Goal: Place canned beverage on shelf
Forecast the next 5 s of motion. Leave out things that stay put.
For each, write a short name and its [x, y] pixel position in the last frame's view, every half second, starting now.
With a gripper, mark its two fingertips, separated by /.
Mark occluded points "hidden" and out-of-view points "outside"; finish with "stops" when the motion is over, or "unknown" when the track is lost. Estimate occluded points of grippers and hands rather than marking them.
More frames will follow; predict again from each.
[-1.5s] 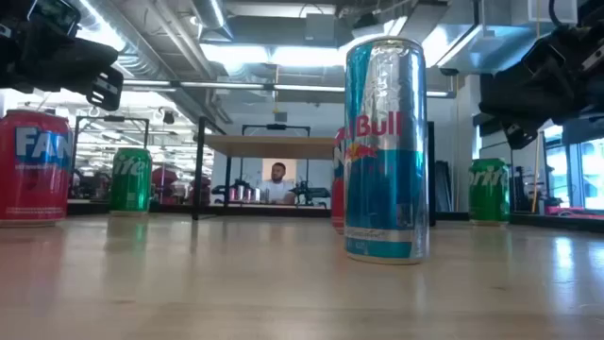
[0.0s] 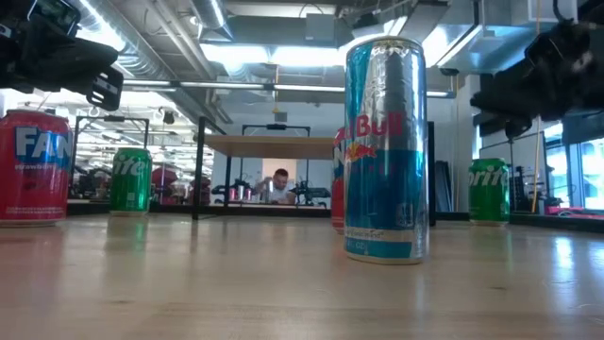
red Fanta can: [360, 180] [360, 180] [360, 180] [360, 180] [360, 180] [360, 180] [360, 180] [361, 174] [360, 133] [361, 69] hidden
robot's left gripper: [112, 56]/[112, 56] [145, 68]/[145, 68] [141, 4]/[141, 4] [154, 17]/[154, 17] stops
robot's right gripper: [473, 97]/[471, 100] [465, 74]/[464, 79] [461, 64]/[461, 69] [415, 31]/[415, 35] [349, 55]/[358, 81] [333, 85]/[352, 114] [334, 129]/[354, 152] [343, 152]/[356, 164] [327, 85]/[338, 101] [349, 62]/[356, 72] [368, 88]/[375, 95]

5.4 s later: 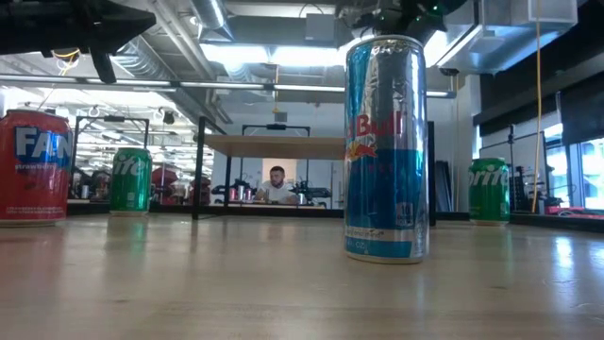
red Fanta can: [33, 168] [33, 168] [33, 168] [33, 168] [33, 168] [33, 168] [33, 168] [33, 168] [33, 168] [48, 161] [119, 117]
robot's left gripper: [156, 18]/[156, 18] [156, 18]/[156, 18] [156, 19]/[156, 19] [164, 7]/outside outside [115, 57]/[93, 20] [70, 94]/[64, 71] [56, 109]/[54, 91] [39, 145]/[39, 132] [55, 145]/[44, 133] [136, 100]/[122, 81]
robot's right gripper: [367, 105]/[373, 112] [364, 110]/[372, 119] [367, 83]/[375, 94] [350, 12]/[356, 34] outside/[343, 6] outside outside/[333, 10] outside/[332, 11] outside/[332, 11] outside/[331, 9] [273, 23]/[284, 54]

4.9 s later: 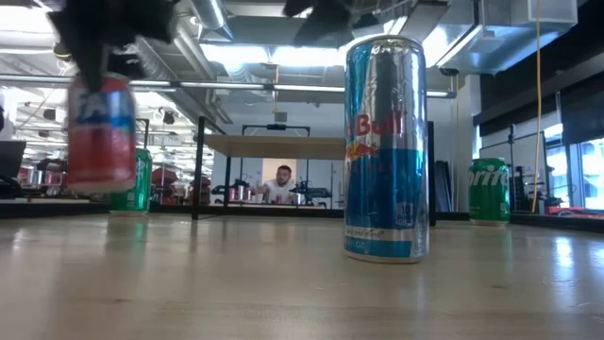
red Fanta can: [102, 134] [185, 51] [207, 49] [217, 53] [237, 49] [290, 61] [351, 79] hidden hidden hidden hidden
robot's left gripper: [121, 113]/[105, 95] [190, 39]/[178, 16] [210, 34]/[198, 10] [222, 41]/[211, 18] [223, 44]/[213, 18] [196, 11]/outside [185, 25]/outside [192, 28]/outside [196, 26]/outside stops
robot's right gripper: [284, 17]/[294, 47] outside/[250, 35] [201, 12]/[223, 49] [205, 34]/[221, 59] [221, 24]/[235, 49] [288, 4]/[296, 24] [347, 50]/[356, 64] [359, 88]/[367, 99] [362, 95]/[371, 106] [366, 98]/[377, 109] [375, 76]/[386, 88]

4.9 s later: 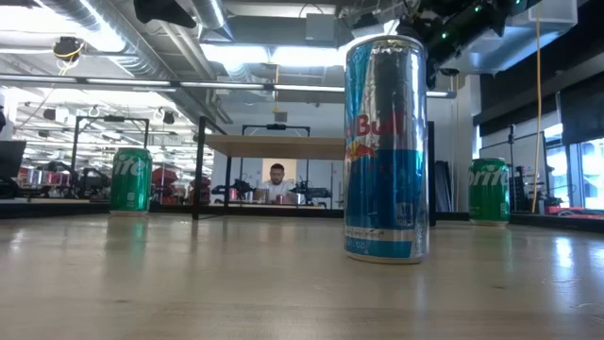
green Sprite can: [131, 181] [131, 181] [131, 181] [131, 181] [131, 181] [132, 180] [136, 141] [179, 59] [267, 16] [311, 13] [318, 18]
robot's left gripper: [196, 26]/outside [197, 31]/outside [172, 80]/[198, 66] [133, 122]/[168, 122] [122, 145]/[156, 150] [116, 173]/[147, 176] [124, 137]/[145, 137] [161, 53]/[181, 39] [257, 11]/outside [299, 21]/outside [302, 22]/outside
robot's right gripper: [374, 85]/[385, 97] [389, 47]/[400, 61] [403, 13]/[411, 30] [400, 10]/[406, 29] [401, 10]/[406, 29] [401, 12]/[405, 30] [395, 27]/[400, 43] [392, 28]/[397, 45] [372, 30]/[377, 44] [347, 23]/[348, 28] [334, 41]/[335, 43]

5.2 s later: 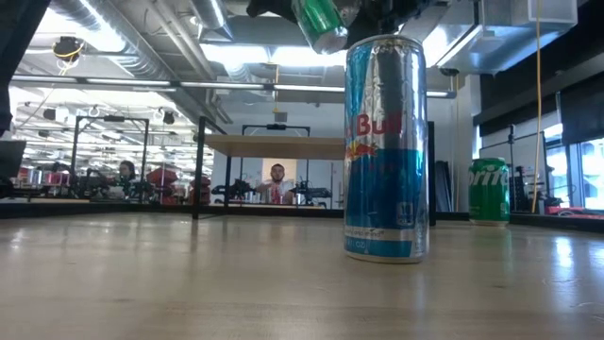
green Sprite can: [319, 20] [312, 53] [316, 88] [325, 108] [331, 112] [333, 112] [336, 112] stops
robot's left gripper: [302, 27]/[320, 5] [295, 57]/[314, 42] [305, 89]/[325, 77] [316, 102]/[336, 93] [318, 111]/[339, 101] [318, 111]/[341, 99] [321, 109]/[345, 96] [321, 100]/[344, 86] [327, 95]/[348, 80] [329, 94]/[348, 81] [329, 82]/[348, 70]
robot's right gripper: [335, 44]/[336, 46] [379, 37]/[381, 38] [387, 41]/[388, 42] [388, 46]/[389, 47] [390, 50]/[392, 51] [390, 50]/[392, 51] [390, 50]/[391, 51] [391, 51]/[392, 52] [388, 55]/[389, 56] stops

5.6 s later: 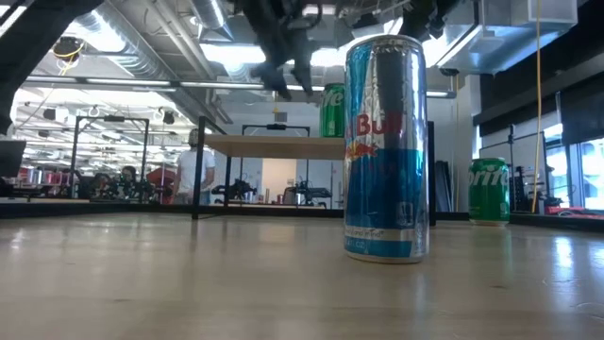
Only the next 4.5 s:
green Sprite can: [489, 192] [489, 192] [489, 192] [489, 192] [489, 192] [489, 192] [489, 192] [489, 184] [477, 143] [447, 101]
robot's left gripper: [292, 100]/[311, 95] [307, 108]/[326, 99] [317, 79]/[332, 65] [294, 68]/[305, 55] [252, 61]/[259, 45] [242, 42]/[243, 22] [243, 41]/[243, 21] [239, 48]/[243, 31] stops
robot's right gripper: [388, 57]/[389, 58] [388, 57]/[389, 57] [388, 57]/[389, 58] [434, 67]/[436, 68] [464, 101]/[471, 103] [462, 140]/[500, 134] [472, 170]/[510, 166] [476, 178]/[502, 175] [468, 128]/[492, 130] [409, 67]/[424, 83]

